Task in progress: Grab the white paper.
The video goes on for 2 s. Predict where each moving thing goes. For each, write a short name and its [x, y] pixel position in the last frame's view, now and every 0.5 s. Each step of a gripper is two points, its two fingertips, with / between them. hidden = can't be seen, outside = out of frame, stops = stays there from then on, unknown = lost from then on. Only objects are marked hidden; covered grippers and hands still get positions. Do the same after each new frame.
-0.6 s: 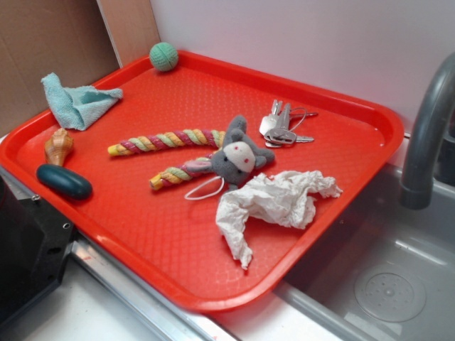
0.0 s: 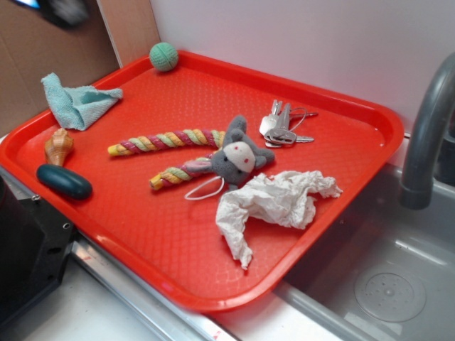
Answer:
crumpled white paper: [272, 205] [272, 205] [272, 206] [210, 174] [114, 116]
robot's right gripper: outside/[74, 11] [247, 116]/[253, 160] [284, 191]/[268, 234] [260, 204]/[256, 221] [137, 111]/[138, 121]

